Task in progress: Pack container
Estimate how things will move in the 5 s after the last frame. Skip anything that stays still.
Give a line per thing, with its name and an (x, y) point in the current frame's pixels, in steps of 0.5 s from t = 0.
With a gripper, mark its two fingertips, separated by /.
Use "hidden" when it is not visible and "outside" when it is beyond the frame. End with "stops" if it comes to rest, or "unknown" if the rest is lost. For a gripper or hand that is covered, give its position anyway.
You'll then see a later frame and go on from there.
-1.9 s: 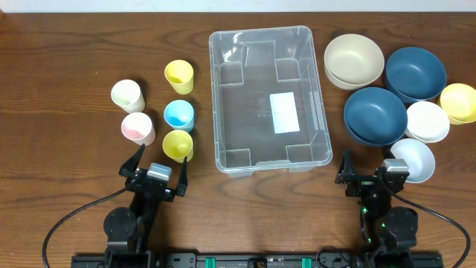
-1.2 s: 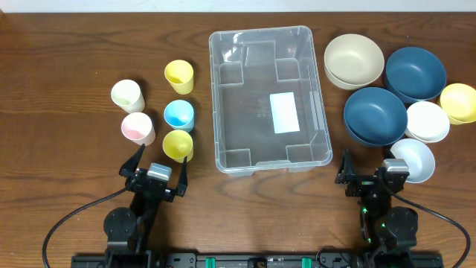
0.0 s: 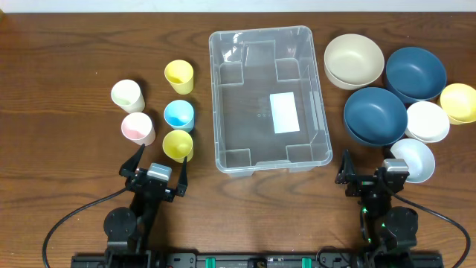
robot's right gripper: (346, 148)/(385, 150) (347, 146)/(387, 148) (351, 141)/(392, 142) (366, 123)/(417, 121) (345, 87)/(388, 83) (361, 92)/(398, 103) (374, 103)/(402, 128) (379, 107)/(400, 137) (366, 128)/(380, 161) (368, 125)/(377, 153) (369, 131)/(375, 155)

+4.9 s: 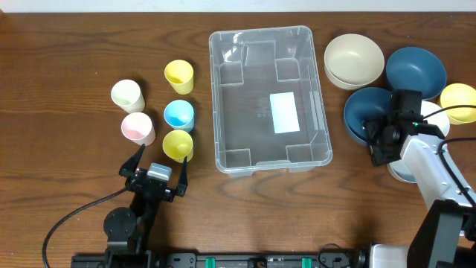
large dark blue bowl: (375, 117) (375, 117) (367, 116) (365, 106) (350, 27) (265, 57) (266, 67) (266, 78) (267, 89) stops
robot's right gripper: (369, 129)/(375, 153) (369, 137)/(373, 155) (371, 146)/(371, 146) (377, 132)/(377, 132) (352, 50)/(352, 50) (289, 74)/(289, 74) (283, 87)/(286, 88) (278, 82)/(290, 90) (376, 42)/(390, 67) (363, 71)/(375, 93) (359, 82)/(365, 94)

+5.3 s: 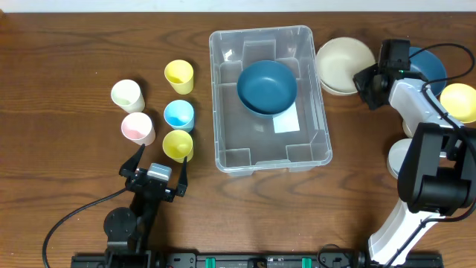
large cream bowl: (346, 66) (351, 44) (283, 26) (262, 60) (263, 85) stops
large dark blue bowl: (415, 74) (415, 74) (415, 74) (415, 74) (415, 74) (415, 74) (415, 74) (415, 74) (415, 74) (412, 75) (399, 65)
robot's right gripper: (362, 88)/(362, 89) (365, 63)/(365, 63) (308, 41)/(308, 41) (292, 69)/(293, 70) (286, 72)/(298, 77) (320, 31)/(353, 47) (401, 52)/(416, 81) (397, 70)/(401, 101) (405, 74)/(401, 105) (398, 90)/(396, 107) (394, 100)/(394, 100)

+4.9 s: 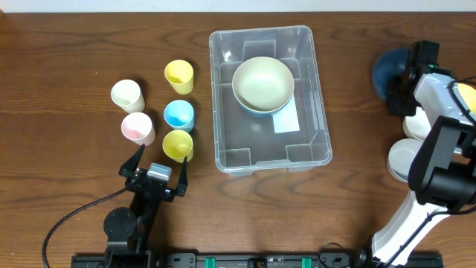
large dark blue bowl: (402, 75) (387, 26) (289, 41) (260, 56) (259, 69) (263, 83) stops
small light grey bowl: (411, 161) (411, 161) hidden hidden hidden hidden (411, 161) (411, 161) (411, 161) (411, 161) (405, 170)
robot's right gripper: (394, 102)/(394, 104) (391, 43)/(391, 43) (297, 46)/(297, 46) (286, 65)/(286, 65) (286, 68)/(292, 69) (289, 65)/(302, 67) (310, 55)/(334, 62) (409, 90)/(435, 113) (400, 108)/(420, 127) (401, 112)/(415, 124) (410, 118)/(410, 118)

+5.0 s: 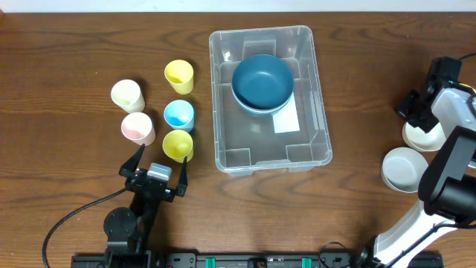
large dark blue bowl: (263, 89) (263, 89) (263, 89) (265, 87) (261, 85) (264, 85) (272, 84) (280, 84) stops
large cream bowl: (263, 85) (263, 85) (263, 85) (265, 83) (261, 82) (264, 82) (272, 81) (280, 81) stops
large dark blue bowl: (263, 82) (263, 82) (263, 82) (265, 81) (261, 80) (264, 79) (272, 78) (280, 78) stops
small white bowl: (425, 131) (389, 78) (319, 83) (291, 122) (282, 130) (291, 129) (312, 121) (333, 113) (337, 112) stops
clear plastic container: (269, 100) (269, 100) (269, 100) (269, 100) (269, 100) (278, 99) (293, 95) (308, 92) stops
robot's right gripper: (410, 118)/(410, 118) (383, 62)/(383, 62) (273, 89)/(273, 89) (269, 130)/(269, 130) (258, 137)/(280, 128) (264, 134)/(290, 125) (285, 116)/(319, 110) (328, 86)/(362, 94) (322, 51)/(353, 62) (376, 29)/(409, 46) (375, 33)/(408, 51)

